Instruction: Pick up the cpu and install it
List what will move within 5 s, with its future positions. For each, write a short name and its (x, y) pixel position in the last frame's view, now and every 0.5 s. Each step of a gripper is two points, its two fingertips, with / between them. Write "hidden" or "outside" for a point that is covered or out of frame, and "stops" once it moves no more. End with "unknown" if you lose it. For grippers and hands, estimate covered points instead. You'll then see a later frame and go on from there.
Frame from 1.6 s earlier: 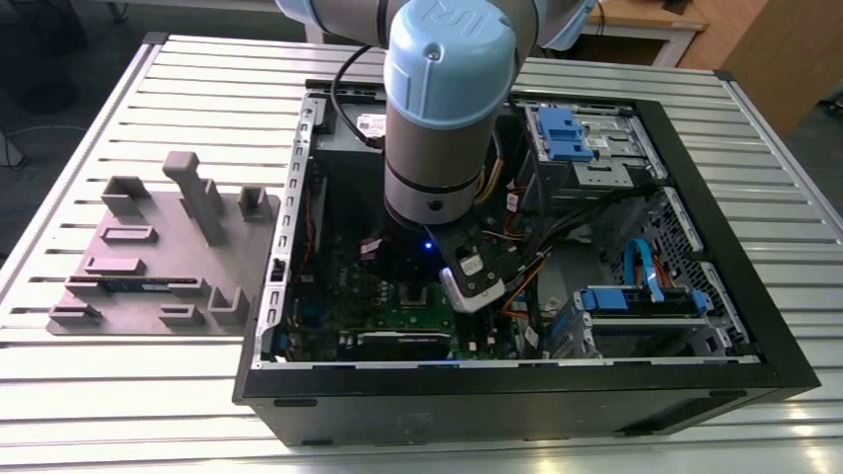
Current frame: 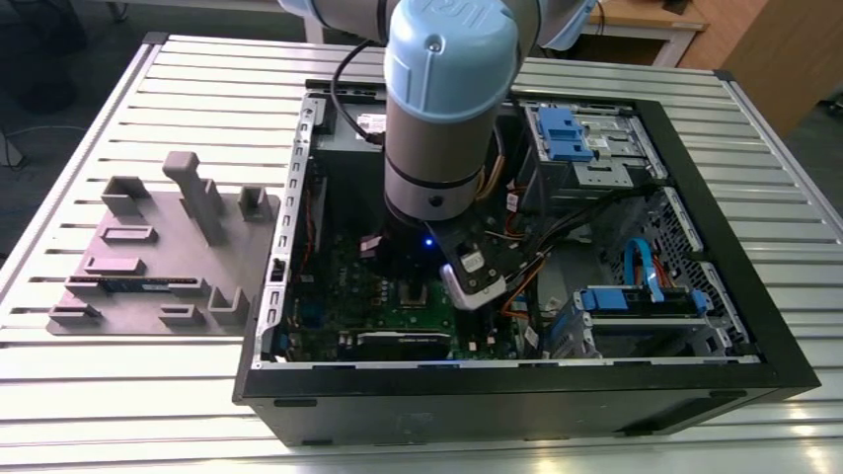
gripper: (422, 294)/(422, 294) (423, 289)/(422, 289) (423, 287)/(423, 287) (423, 287)/(423, 287) (423, 287)/(423, 287) (424, 287)/(424, 287) (425, 287)/(425, 287) (428, 287)/(428, 287) (433, 287)/(433, 287) stops

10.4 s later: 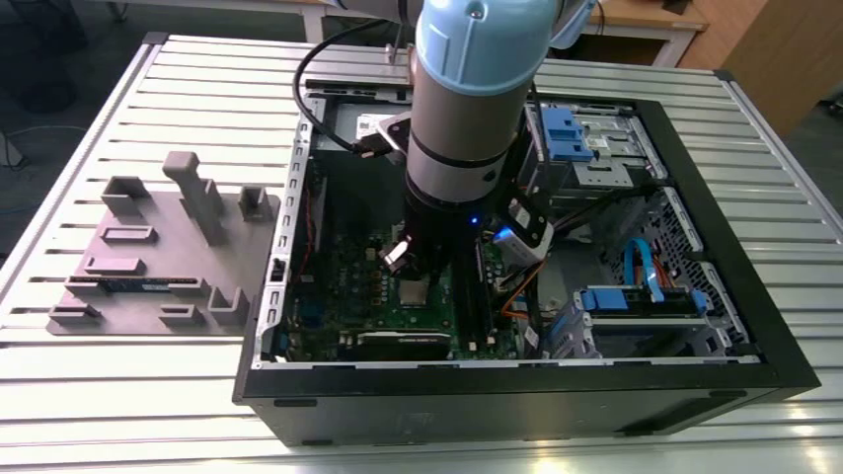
gripper: (435, 283)/(435, 283) (436, 283)/(436, 283) (441, 282)/(440, 283) (443, 279)/(442, 279) (443, 274)/(442, 275) (443, 271)/(443, 271) (447, 270)/(447, 271) (455, 270)/(454, 271) (455, 270)/(455, 271) (457, 270)/(456, 271) (464, 270)/(464, 270)

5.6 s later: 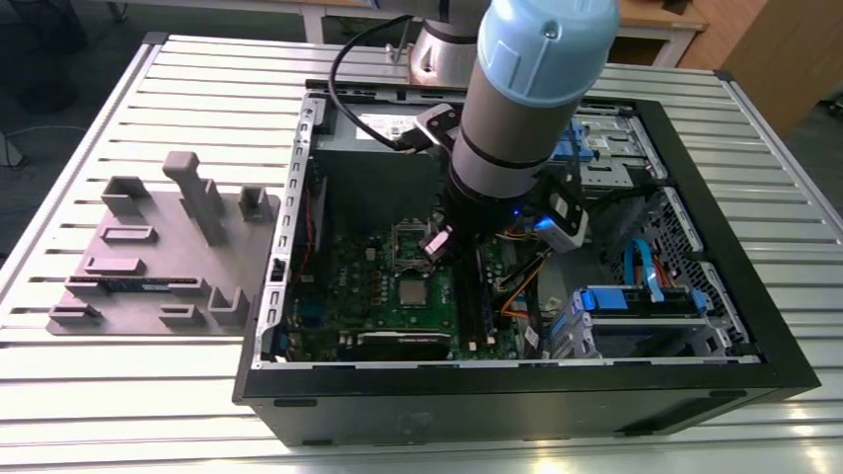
gripper: (464, 263)/(464, 263) (462, 262)/(462, 262) (457, 260)/(456, 261) (454, 255)/(454, 256) (451, 254)/(451, 254) (450, 251)/(450, 251) stops

